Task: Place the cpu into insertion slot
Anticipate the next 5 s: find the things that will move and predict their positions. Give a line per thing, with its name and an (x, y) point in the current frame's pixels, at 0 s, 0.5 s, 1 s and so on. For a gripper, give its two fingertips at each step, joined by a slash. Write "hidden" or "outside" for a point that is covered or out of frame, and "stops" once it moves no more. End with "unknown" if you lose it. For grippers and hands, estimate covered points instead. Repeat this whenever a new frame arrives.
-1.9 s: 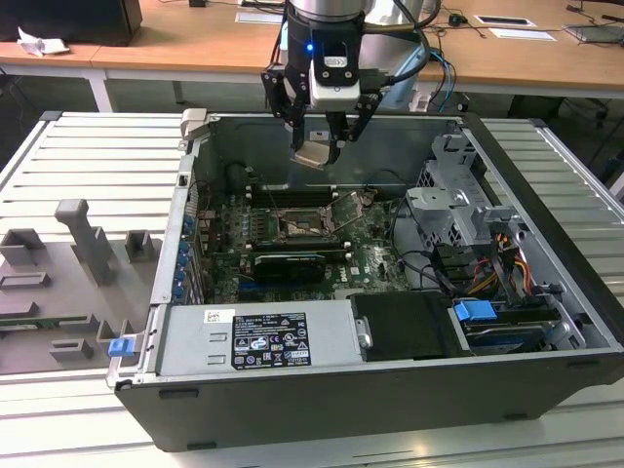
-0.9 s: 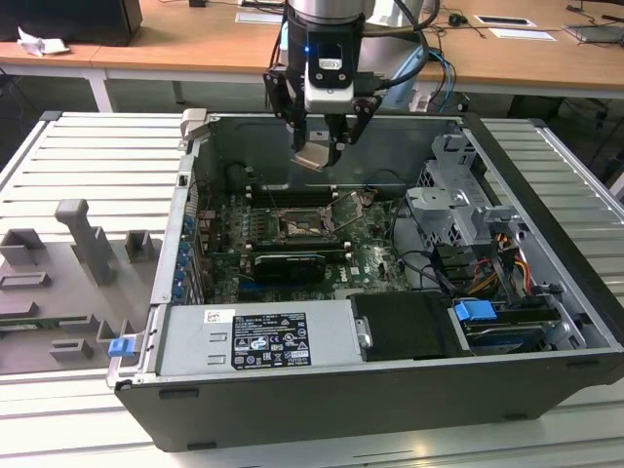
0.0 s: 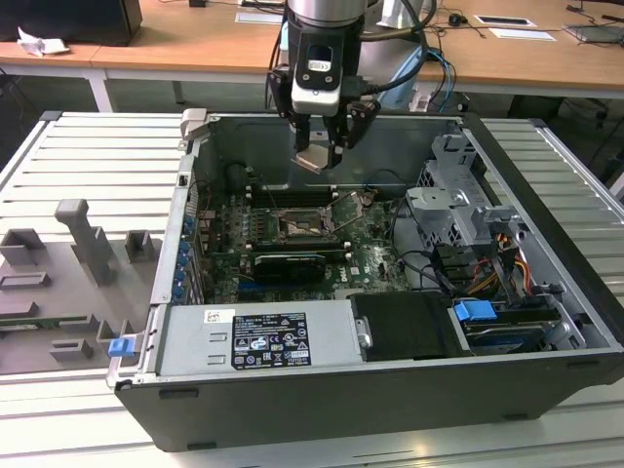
gripper: (331, 170)/(304, 156) (331, 170)/(305, 156) (331, 171)/(306, 156) (331, 173)/(307, 157) (331, 174)/(307, 159) (331, 175)/(307, 159) (330, 176)/(308, 160) (330, 178)/(310, 160) stops

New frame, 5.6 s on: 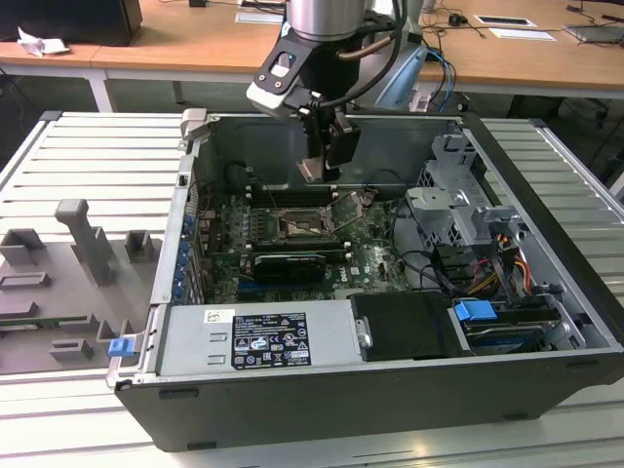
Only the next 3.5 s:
square silver CPU: (317, 170) (317, 170) (318, 171) (318, 173) (318, 175) (317, 177) (317, 181) (316, 185)
gripper: (328, 184)/(316, 164) (327, 186)/(317, 165) (327, 187)/(318, 166) (326, 190)/(318, 169) (326, 191)/(318, 170) (325, 193)/(318, 172) (325, 196)/(318, 175) (324, 200)/(318, 179)

